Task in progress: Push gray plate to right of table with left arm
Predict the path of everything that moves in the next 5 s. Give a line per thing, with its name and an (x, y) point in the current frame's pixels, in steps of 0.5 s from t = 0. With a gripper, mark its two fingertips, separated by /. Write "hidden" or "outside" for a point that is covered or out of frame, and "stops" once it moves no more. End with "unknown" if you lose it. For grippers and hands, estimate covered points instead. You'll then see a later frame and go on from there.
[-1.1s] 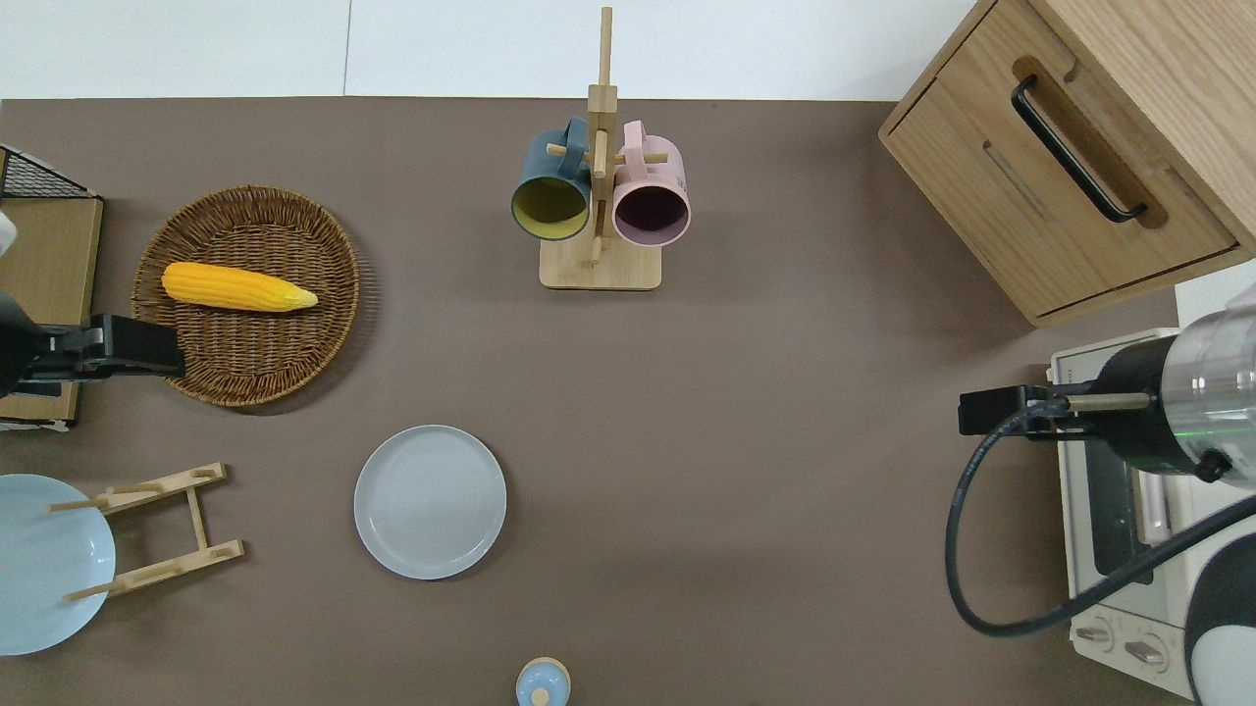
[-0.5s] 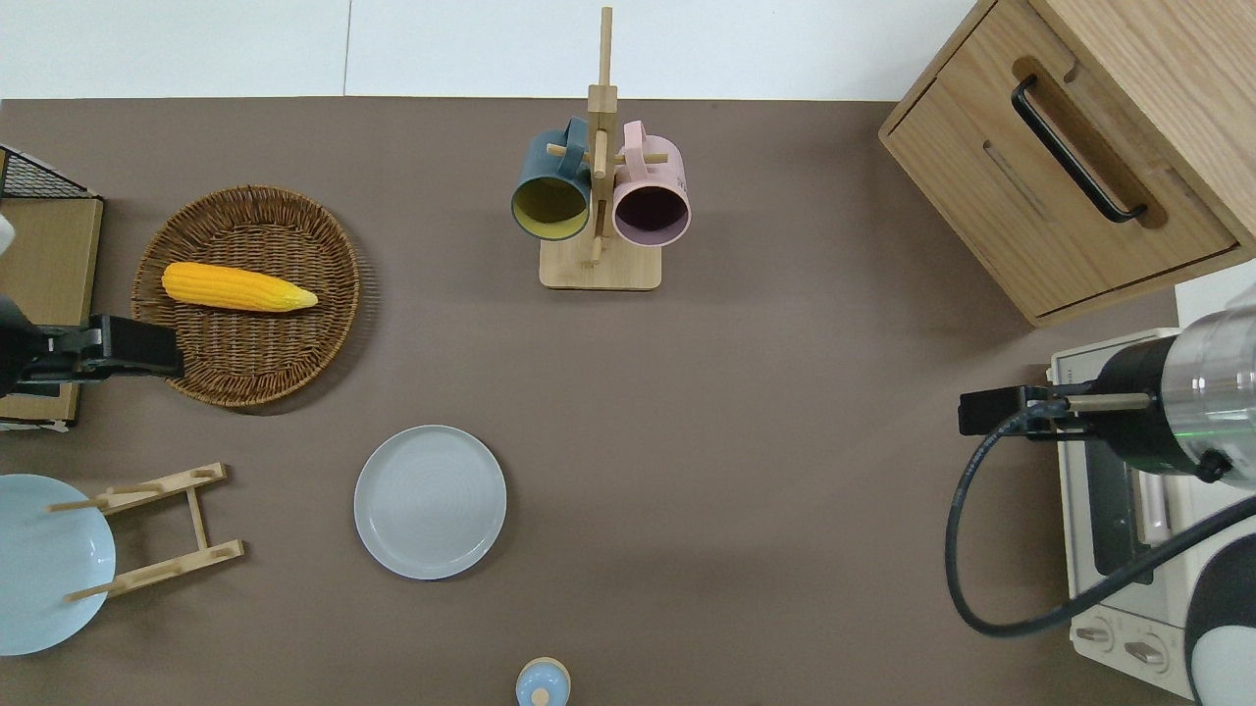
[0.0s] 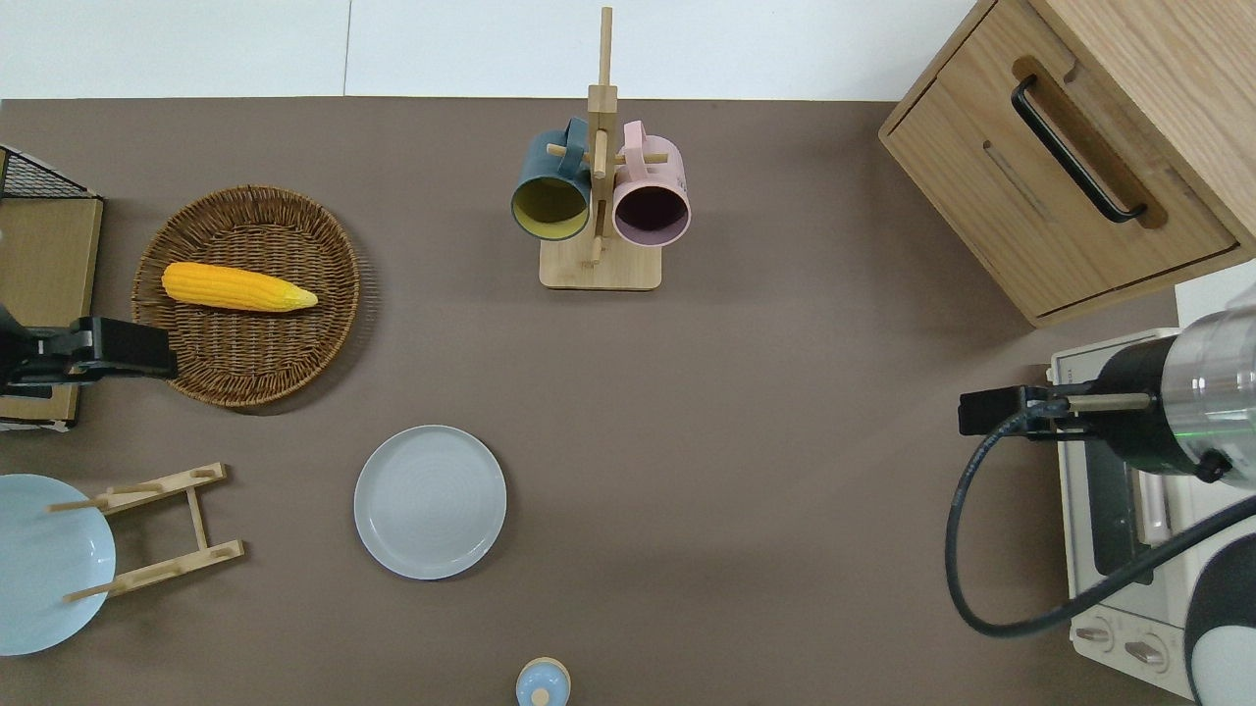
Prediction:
robot's left gripper: (168, 366)/(50, 386) (175, 368)/(59, 387) (209, 378)/(102, 396) (287, 416)/(203, 434) (325, 445)/(251, 463) (310, 448)/(237, 466) (351, 472)/(286, 491) (386, 491)/(325, 506) (396, 507)/(344, 518) (381, 519)/(370, 521) (376, 517)/(374, 518)

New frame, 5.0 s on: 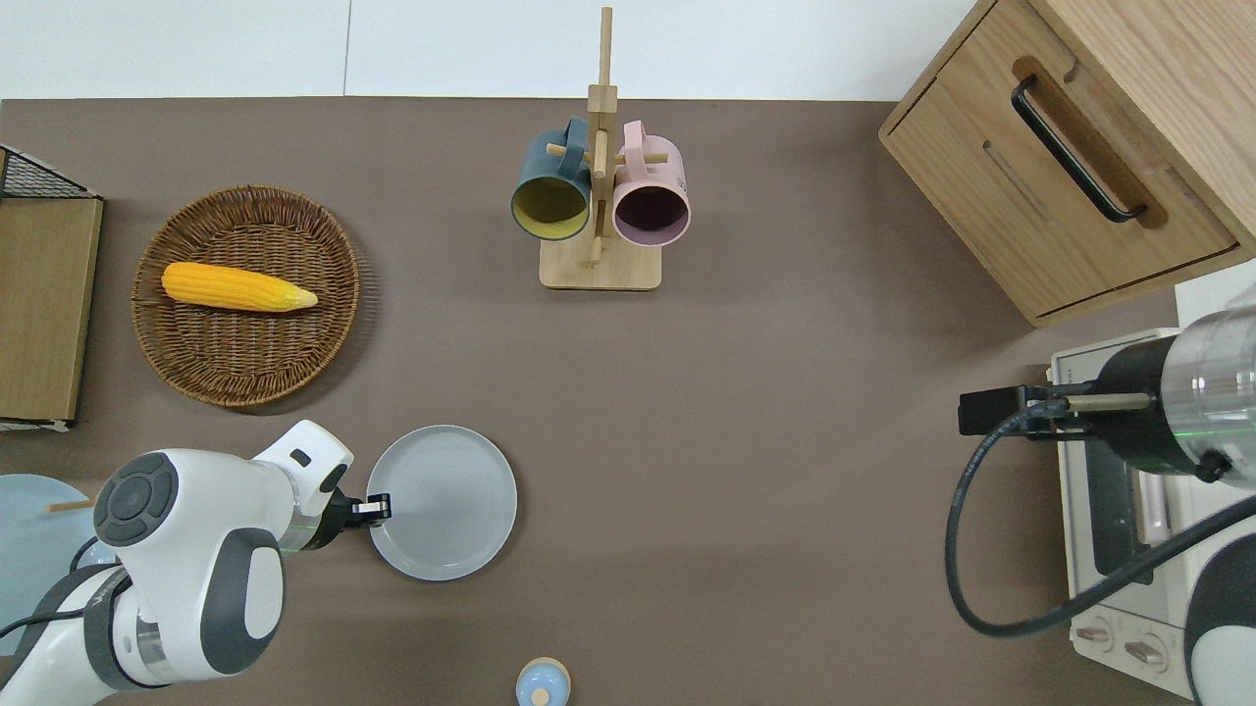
gray plate: (442, 502) (519, 512) (618, 510) (703, 500) (763, 504) (774, 503) stops
robot's left gripper: (376, 517)/(374, 518) (447, 522)/(445, 523) (547, 525)/(545, 525) (638, 516)/(636, 517) (696, 521)/(694, 522) (715, 517)/(699, 522) (728, 507)/(663, 529) (630, 479)/(561, 509) (469, 435)/(389, 459) (304, 407)/(205, 423) (209, 390)/(101, 410)

